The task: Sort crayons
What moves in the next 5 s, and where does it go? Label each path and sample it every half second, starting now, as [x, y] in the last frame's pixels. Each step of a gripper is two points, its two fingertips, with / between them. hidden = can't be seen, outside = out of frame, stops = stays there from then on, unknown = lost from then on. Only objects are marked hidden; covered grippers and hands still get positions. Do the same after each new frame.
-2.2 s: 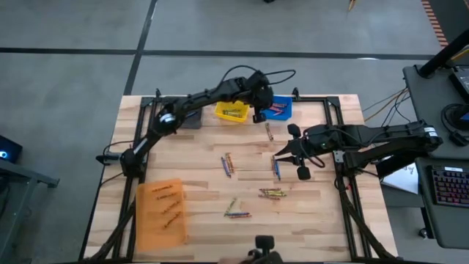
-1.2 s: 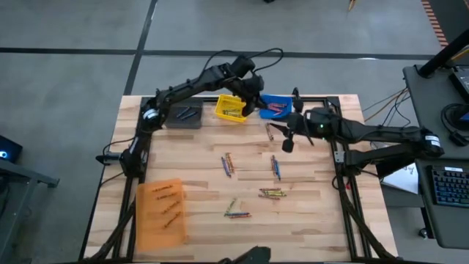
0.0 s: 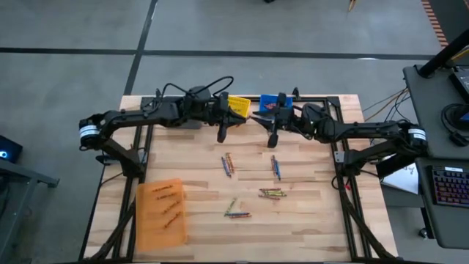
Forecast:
red crayon: [244, 120] [245, 120] [249, 115] [253, 111] [256, 107] hidden hidden hidden hidden [273, 106] [273, 106]
robot's left gripper: [245, 120]/[245, 120] [247, 118]/[247, 118] [249, 119]/[249, 119] [249, 119]/[249, 119] [239, 105]/[240, 112] [230, 98]/[231, 105] [224, 100]/[225, 106] [217, 102]/[218, 109] [216, 116]/[217, 123] [220, 140]/[220, 147] [222, 144]/[222, 150]
robot's right gripper: [252, 116]/[253, 113] [250, 120]/[253, 110] [247, 119]/[249, 112] [249, 115]/[249, 115] [254, 102]/[254, 102] [271, 96]/[271, 96] [272, 102]/[272, 101] [271, 102]/[272, 100] [267, 102]/[268, 100] [265, 125]/[266, 123] [272, 153]/[274, 151]

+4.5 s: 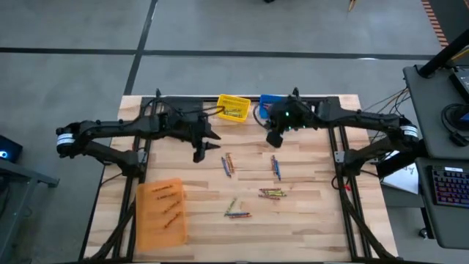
blue crayon: [278, 170] [278, 170] [278, 170] [278, 170] [278, 170] [278, 170] [281, 169] [279, 165] [260, 159] [241, 153] [230, 142]
blue crayon: [276, 166] [276, 166] [276, 166] hidden hidden hidden [262, 163] [250, 160] [244, 159] [239, 157] [239, 157]
red crayon: [273, 166] [273, 166] [273, 166] hidden hidden hidden [255, 165] [232, 163] stops
robot's left gripper: [220, 140]/[220, 147] [222, 144]/[222, 150] [222, 143]/[222, 150] [223, 143]/[223, 150] [223, 142]/[223, 150] [223, 142]/[223, 149] [223, 142]/[223, 149] [224, 143]/[224, 150] [231, 145]/[231, 152] [244, 150]/[243, 157] [245, 151]/[245, 152]
robot's right gripper: [265, 125]/[266, 123] [272, 153]/[274, 151] [284, 162]/[285, 161] [282, 166]/[283, 165] [277, 166]/[279, 164] [277, 166]/[279, 164] [278, 166]/[280, 164] [276, 159]/[276, 159] [248, 147]/[248, 147] [241, 147]/[241, 147] [241, 148]/[241, 148]

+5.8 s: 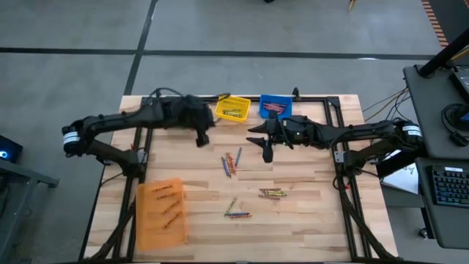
blue crayon: [213, 123] [203, 119] [193, 115] [185, 113] [182, 116] [182, 117] hidden hidden hidden hidden hidden
robot's left gripper: [215, 124]/[215, 124] [190, 102]/[190, 102] [180, 110]/[180, 110] [177, 108]/[177, 110] [185, 104]/[186, 107] [205, 108]/[206, 111] [211, 120]/[212, 123] stops
robot's right gripper: [247, 137]/[248, 131] [248, 139]/[249, 132] [248, 140]/[250, 133] [249, 140]/[250, 134] [250, 135]/[252, 129] [250, 135]/[252, 130] [247, 135]/[249, 132] [255, 131]/[258, 128] [262, 130]/[264, 128] [267, 131]/[269, 129] [266, 132]/[268, 130]

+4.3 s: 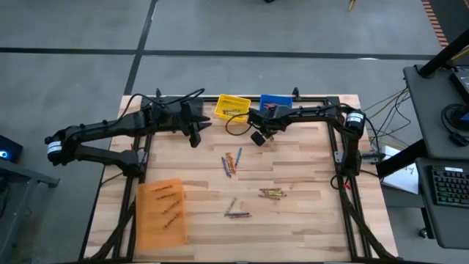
yellow crayon: [268, 132] [268, 132] [269, 132] [270, 132] hidden hidden hidden hidden hidden [233, 109] [232, 109]
robot's right gripper: [267, 130]/[269, 128] [266, 132]/[268, 130] [265, 133]/[267, 131] [265, 133]/[265, 133] [256, 127]/[256, 127] [238, 111]/[238, 111] [234, 99]/[234, 99] [231, 101]/[231, 101] [234, 104]/[234, 102] [233, 103]/[234, 100] [243, 103]/[244, 101]

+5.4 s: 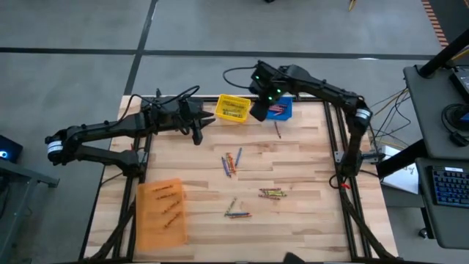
robot's right gripper: [257, 109]/[258, 107] [274, 127]/[276, 125] [280, 131]/[282, 129] [275, 132]/[278, 130] [277, 133]/[279, 131] [277, 134]/[278, 133] [277, 133]/[277, 133] [261, 126]/[261, 126] [274, 106]/[274, 106] [278, 106]/[278, 106] [277, 109]/[277, 108]

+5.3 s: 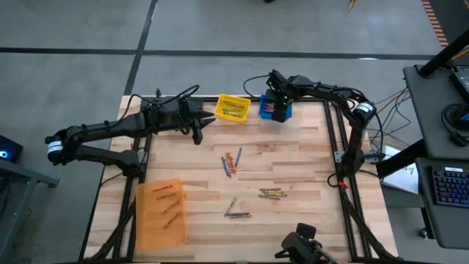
blue crayon: [224, 166] [224, 166] [224, 166] [224, 166] [224, 166] [224, 166] [224, 166] [221, 168] [215, 169] [211, 170] [210, 170]
robot's left gripper: [214, 115]/[215, 119] [216, 121]/[217, 124] [227, 134]/[228, 137] [237, 147]/[239, 149] [237, 147]/[239, 150] [239, 151]/[241, 153] [239, 153]/[241, 156] [241, 155]/[241, 155] [235, 148]/[235, 148] [194, 109]/[194, 109] [176, 104]/[176, 104]
robot's right gripper: [277, 108]/[278, 105] [277, 104]/[278, 102] [276, 114]/[277, 112] [279, 126]/[280, 124] [280, 133]/[281, 131] [278, 132]/[279, 130] [277, 131]/[278, 129] [277, 131]/[278, 129] [276, 130]/[277, 129] [272, 128]/[273, 126] [270, 126]/[270, 124]

